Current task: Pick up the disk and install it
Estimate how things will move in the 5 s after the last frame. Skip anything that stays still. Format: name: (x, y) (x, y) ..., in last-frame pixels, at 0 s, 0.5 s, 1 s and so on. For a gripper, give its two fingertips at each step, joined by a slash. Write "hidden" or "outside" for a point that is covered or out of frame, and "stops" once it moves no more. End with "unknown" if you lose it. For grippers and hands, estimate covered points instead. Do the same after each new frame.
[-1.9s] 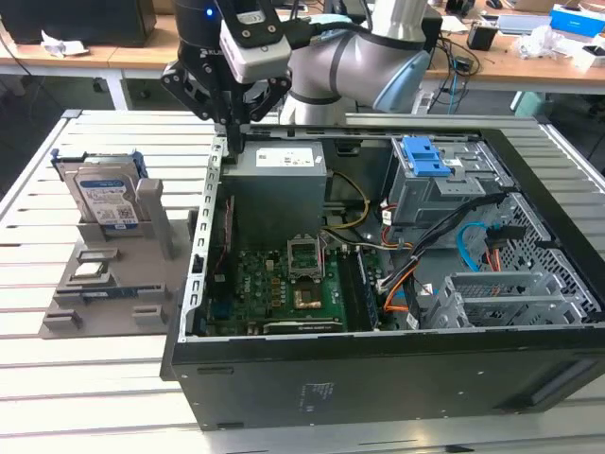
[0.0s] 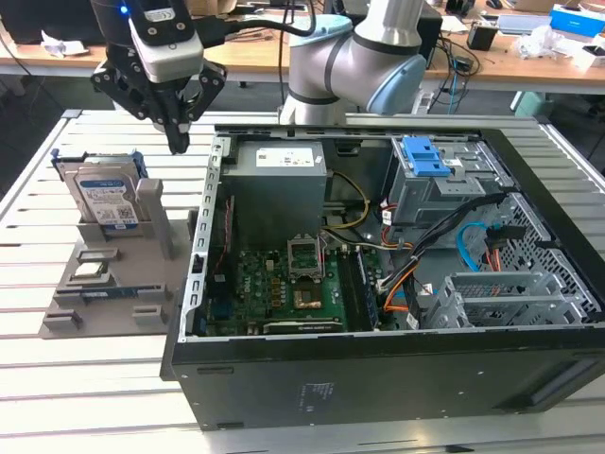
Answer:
gripper: (182, 147)/(181, 147) (172, 147)/(172, 147) (163, 147)/(163, 147) (153, 147)/(152, 147) (141, 147)/(140, 147) (128, 147)/(128, 147) (116, 147)/(115, 147) (105, 147)/(105, 147) (92, 147)/(92, 147) (79, 147)/(79, 147) (68, 147)/(67, 147)

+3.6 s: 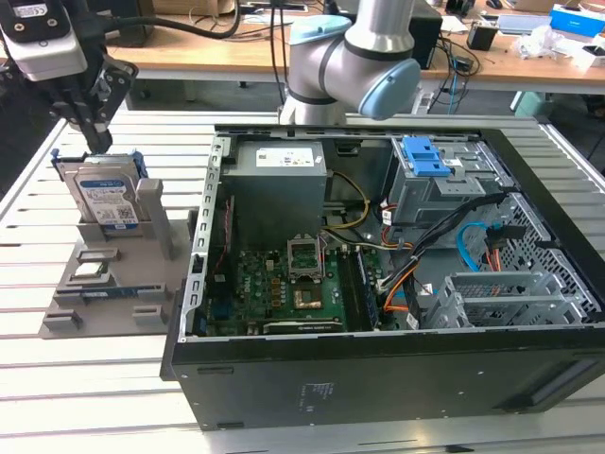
gripper: (102, 147)/(102, 147) (90, 147)/(89, 147) (77, 147)/(76, 147) (65, 147)/(65, 147) (56, 147)/(55, 147) (47, 147)/(47, 147) (40, 147)/(39, 147) (35, 147)/(35, 147) (30, 143)/(29, 143) stops

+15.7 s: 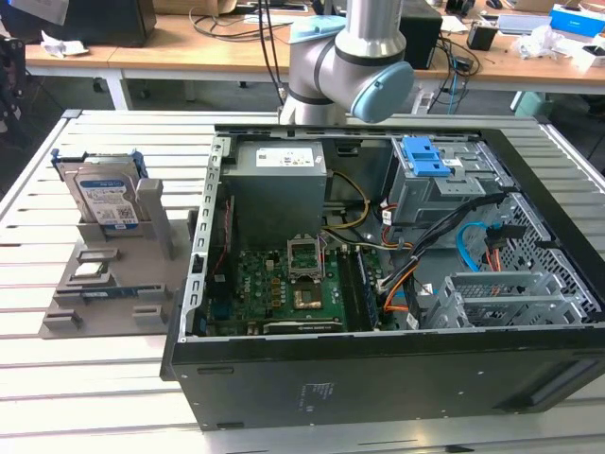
gripper: (17, 144)/(17, 144) (17, 144)/(16, 144) (17, 144)/(16, 145) (23, 137)/(10, 151) (26, 131)/(5, 155) (31, 126)/(11, 150) (36, 122)/(16, 145) (40, 119)/(20, 142) (43, 118)/(24, 140) (45, 119)/(26, 141) (48, 121)/(30, 143)

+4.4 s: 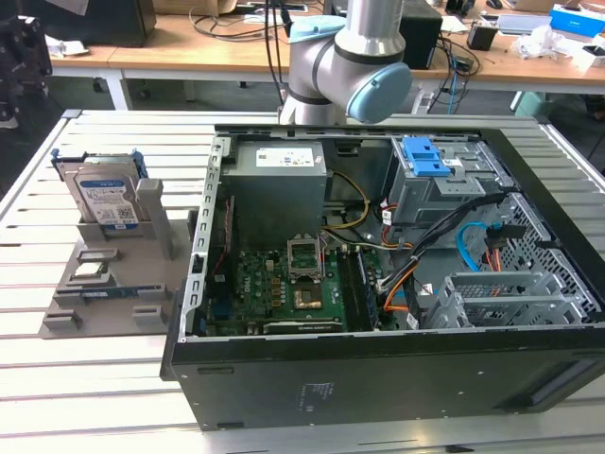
gripper: (44, 119)/(26, 141) (48, 121)/(29, 142) (50, 122)/(32, 144) (52, 123)/(34, 145) (55, 125)/(37, 146) (57, 126)/(40, 147) (60, 128)/(42, 149) (66, 136)/(50, 158) (70, 137)/(55, 159) (76, 138)/(63, 159) (82, 142)/(70, 163)

